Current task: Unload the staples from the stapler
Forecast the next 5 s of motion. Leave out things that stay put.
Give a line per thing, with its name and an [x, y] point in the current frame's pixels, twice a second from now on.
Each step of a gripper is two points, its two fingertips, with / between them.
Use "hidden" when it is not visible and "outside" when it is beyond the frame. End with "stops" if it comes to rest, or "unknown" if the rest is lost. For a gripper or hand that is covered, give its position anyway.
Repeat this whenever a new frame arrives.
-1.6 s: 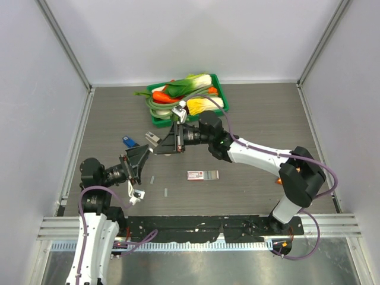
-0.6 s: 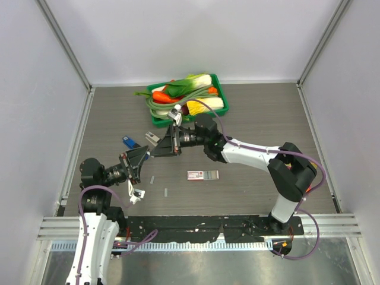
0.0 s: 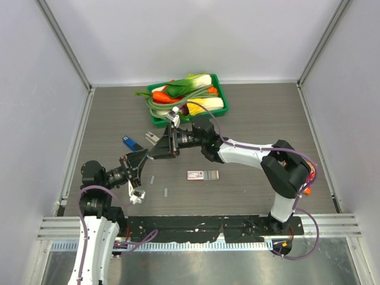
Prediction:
strip of staples: [150, 157] [146, 165] [149, 170] [155, 171] [157, 173] hidden hidden [162, 174] hidden hidden hidden
robot's left gripper: [148, 151]/[149, 153] [141, 160]/[141, 163] [148, 171]/[148, 175] [155, 173]/[155, 177] [156, 174]/[156, 177] [156, 175]/[156, 179] [156, 176]/[156, 179] [155, 169]/[155, 189] [150, 159]/[157, 172] [147, 161]/[155, 172] [146, 162]/[154, 174]
robot's right gripper: [149, 155]/[151, 158] [169, 135]/[180, 134] [163, 167]/[168, 152] [161, 183]/[162, 164] [157, 182]/[158, 165] [156, 179]/[156, 168] [156, 176]/[156, 172] [164, 175]/[164, 171] [201, 167]/[203, 165] [209, 165]/[212, 164] [207, 168]/[210, 168]

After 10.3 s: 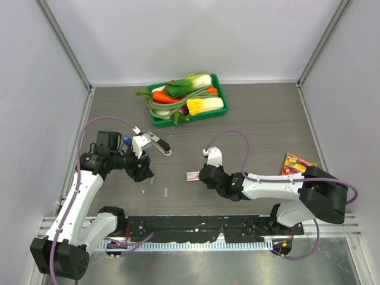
robot's left gripper: [146, 163]/[154, 174] [146, 163]/[154, 174] [146, 163]/[154, 174] [146, 163]/[154, 175] [146, 163]/[154, 175] [146, 163]/[153, 175] [146, 163]/[153, 175] [143, 162]/[152, 174] [148, 168]/[155, 176] [135, 148]/[145, 155] [125, 149]/[137, 156]
robot's right gripper: [208, 176]/[209, 175] [213, 169]/[215, 169] [212, 172]/[213, 172] [211, 173]/[211, 173] [209, 174]/[210, 174] [205, 173]/[206, 173] [203, 173]/[204, 173] [190, 166]/[192, 165] [195, 167]/[200, 164] [168, 178]/[183, 170] [159, 197]/[174, 186]

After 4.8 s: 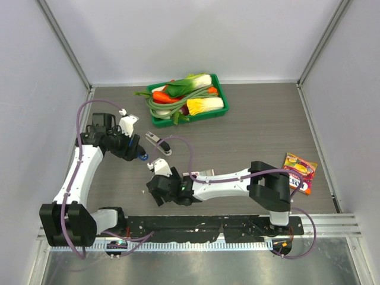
robot's right gripper: [159, 195]/[174, 185] [161, 196]/[171, 190] [163, 193]/[168, 190] [164, 192]/[169, 190] [170, 192]/[172, 190] [196, 170]/[198, 169] [207, 171]/[210, 170] stops

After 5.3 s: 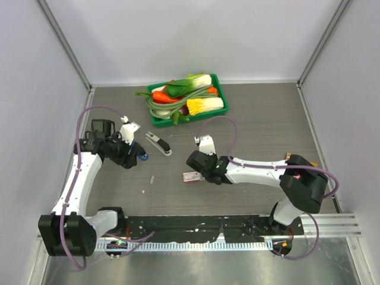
robot's left gripper: [126, 157]/[136, 163] [126, 157]/[136, 164] [126, 157]/[136, 164] [126, 157]/[136, 164] [127, 160]/[137, 167] [120, 158]/[132, 164] [109, 154]/[121, 158] [109, 156]/[122, 160] stops
robot's right gripper: [207, 166]/[211, 165] [209, 165]/[211, 164] [209, 167]/[211, 167] [210, 170]/[211, 169] [209, 164]/[212, 163] [171, 166]/[180, 162] [151, 184]/[167, 177] [147, 181]/[163, 175] [151, 180]/[164, 175] [156, 179]/[165, 176] [158, 180]/[161, 179]

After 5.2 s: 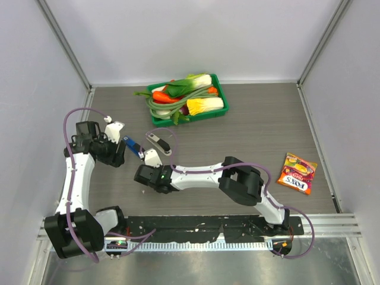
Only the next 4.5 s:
robot's left gripper: [112, 156]/[124, 161] [142, 155]/[150, 162] [169, 153]/[175, 162] [177, 152]/[183, 161] [176, 152]/[182, 161] [175, 152]/[182, 161] [175, 153]/[181, 162] [175, 153]/[181, 162] [177, 154]/[184, 163] [179, 155]/[185, 165]
robot's right gripper: [159, 180]/[162, 179] [194, 171]/[197, 171] [213, 176]/[216, 176] [214, 175]/[216, 175] [208, 176]/[210, 176] [210, 177]/[212, 177] [213, 178]/[215, 178] [213, 178]/[216, 178] [214, 178]/[216, 178] [215, 174]/[217, 173]

